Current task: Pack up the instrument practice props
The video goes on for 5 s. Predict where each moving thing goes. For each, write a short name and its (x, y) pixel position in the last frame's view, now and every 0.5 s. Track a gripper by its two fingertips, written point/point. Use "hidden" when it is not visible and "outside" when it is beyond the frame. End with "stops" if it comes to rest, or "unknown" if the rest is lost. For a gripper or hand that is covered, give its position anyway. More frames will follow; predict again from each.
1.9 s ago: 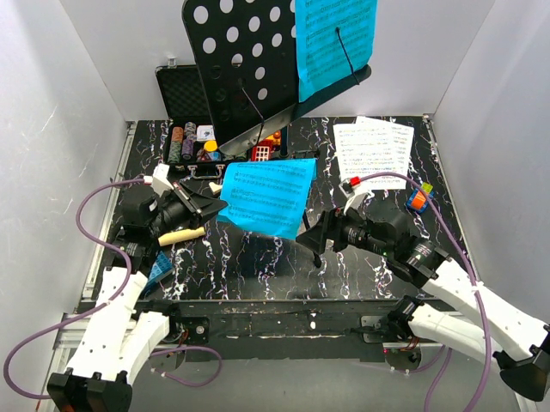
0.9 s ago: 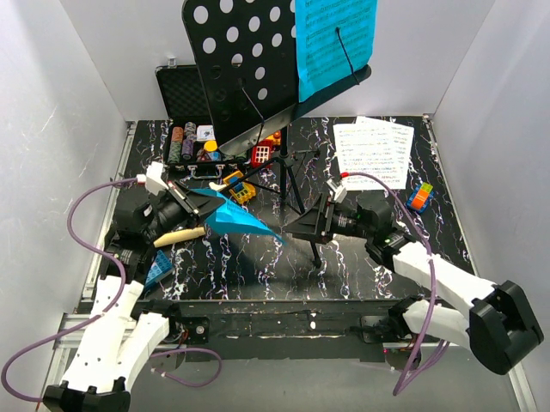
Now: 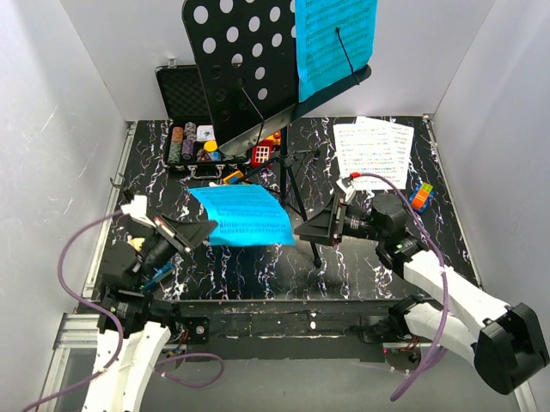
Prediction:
blue music sheet: (246, 216) (242, 250) (240, 247) (238, 244) (234, 239) (223, 228) (219, 217) (226, 207) (218, 215) (229, 214) (223, 212)
black perforated music stand: (275, 88) (275, 88) (270, 87) (266, 86) stops
robot's left gripper: (216, 220)/(216, 219) (218, 265)/(218, 264) (216, 261)/(217, 259) (215, 255)/(216, 254) (215, 254)/(215, 252) (214, 240)/(214, 239) (212, 192)/(212, 191) (214, 207)/(213, 208) (214, 207)/(213, 208) (215, 210)/(215, 210) (217, 199)/(217, 200)
robot's right gripper: (295, 229)/(300, 235) (296, 245)/(308, 254) (285, 255)/(299, 263) (275, 256)/(290, 268) (271, 257)/(285, 270) (274, 262)/(287, 274) (270, 237)/(277, 252) (276, 220)/(278, 238) (276, 218)/(277, 237) (293, 209)/(292, 226) (283, 216)/(283, 234)

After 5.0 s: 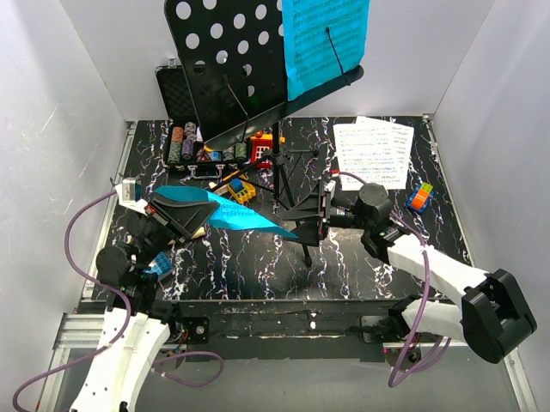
blue music sheet: (223, 212) (219, 208) (217, 209) (221, 214) (232, 195) (237, 200) (244, 210) (247, 207) (245, 217) (246, 223) (249, 229)
robot's left gripper: (217, 199)/(217, 200) (214, 200)/(214, 201) (215, 204)/(215, 206) (216, 212)/(216, 214) (216, 215)/(216, 217) (217, 221)/(217, 224) (220, 220)/(219, 235) (226, 216)/(223, 222) (226, 217)/(225, 219) (226, 223)/(226, 224) (228, 230)/(228, 231)
robot's right gripper: (283, 216)/(283, 235) (283, 210)/(280, 229) (283, 211)/(279, 232) (274, 213)/(270, 230) (273, 218)/(271, 222) (273, 226)/(273, 226) (280, 230)/(280, 230) (290, 236)/(290, 236) (291, 242)/(291, 242) (299, 231)/(305, 223) (303, 228)/(304, 219)

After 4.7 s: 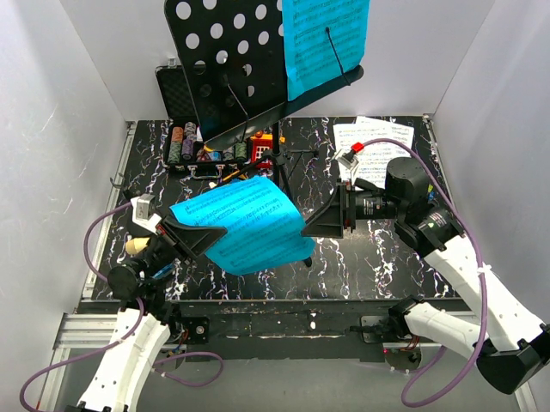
blue music sheet: (247, 225) (250, 231) (253, 236) (277, 214) (365, 157) (389, 112) (385, 115) (375, 148) stops
robot's left gripper: (226, 226)/(226, 227) (228, 230)/(228, 231) (228, 227)/(228, 229) (232, 221)/(229, 229) (219, 215)/(222, 214) (222, 217)/(224, 210) (224, 220)/(231, 210) (225, 222)/(231, 211) (224, 222)/(231, 210) (220, 197)/(234, 192) (183, 175)/(201, 188)
robot's right gripper: (301, 230)/(305, 222) (304, 233)/(303, 222) (295, 238)/(295, 236) (311, 220)/(311, 220) (376, 172)/(376, 172) (396, 125)/(396, 125) (389, 129)/(389, 129) (394, 154)/(394, 154) (394, 150)/(403, 161) (364, 134)/(373, 144) (323, 149)/(333, 151)

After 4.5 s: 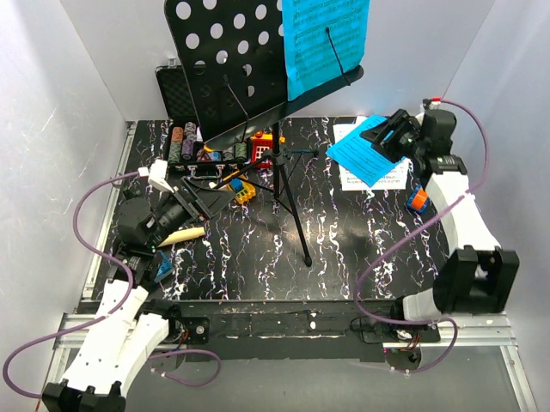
blue music sheet: (324, 44) (324, 44) (324, 44) (324, 44) (329, 45) (334, 50) stops
robot's left gripper: (222, 197)/(234, 192) (182, 179)/(201, 192) (209, 194)/(223, 197) (219, 224)/(232, 214) (221, 219)/(232, 210) (224, 217)/(236, 207) (226, 215)/(238, 205) (221, 210)/(233, 202) (204, 194)/(219, 202) (201, 132)/(214, 158) (234, 67)/(242, 78)
robot's right gripper: (363, 134)/(373, 144) (329, 145)/(339, 148) (285, 202)/(300, 199) (287, 208)/(294, 207) (288, 209)/(293, 208) (287, 218)/(292, 218) (282, 216)/(287, 217) (280, 215)/(286, 216) (297, 219)/(324, 220) (356, 191)/(379, 190) (365, 131)/(390, 128)

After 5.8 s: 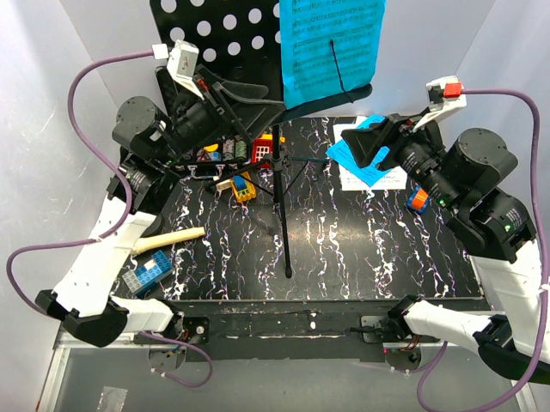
robot's left gripper: (268, 89)/(285, 102) (288, 115)/(313, 122) (278, 110)/(307, 114) (275, 99)/(305, 101) (282, 97)/(311, 97) (284, 95)/(315, 96) (273, 91)/(305, 91) (293, 94)/(311, 95) (299, 93)/(304, 94) stops
robot's right gripper: (344, 130)/(369, 124) (345, 133)/(371, 127) (345, 132)/(372, 127) (345, 134)/(371, 128) (347, 133)/(373, 127) (345, 135)/(371, 129) (343, 137)/(370, 131) (345, 138)/(371, 131) (341, 135)/(369, 127) (340, 92)/(371, 84) (321, 76)/(347, 71)

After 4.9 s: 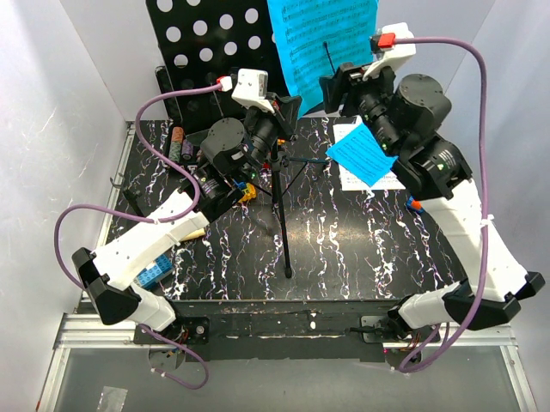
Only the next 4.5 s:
blue music sheet: (323, 50) (322, 50) (325, 50) (328, 50) (326, 49) (269, 54) (256, 90) (271, 147) (263, 217) (282, 217)
black perforated music stand: (259, 88) (259, 88) (259, 88) (259, 88) (271, 84) (277, 82) stops
robot's left gripper: (299, 96)/(301, 97) (300, 97)/(303, 97) (301, 97)/(303, 97) (301, 97)/(303, 97) (297, 93)/(300, 94) (264, 95)/(267, 96) (245, 145)/(247, 147) (262, 196)/(263, 198) (261, 241)/(262, 242) (273, 207)/(274, 208)
robot's right gripper: (322, 77)/(349, 71) (331, 71)/(342, 69) (330, 71)/(340, 69) (334, 70)/(334, 70) (345, 74)/(345, 74) (350, 76)/(350, 76) (341, 87)/(359, 85) (357, 147)/(383, 141) (319, 221)/(337, 223) (320, 224)/(330, 238)

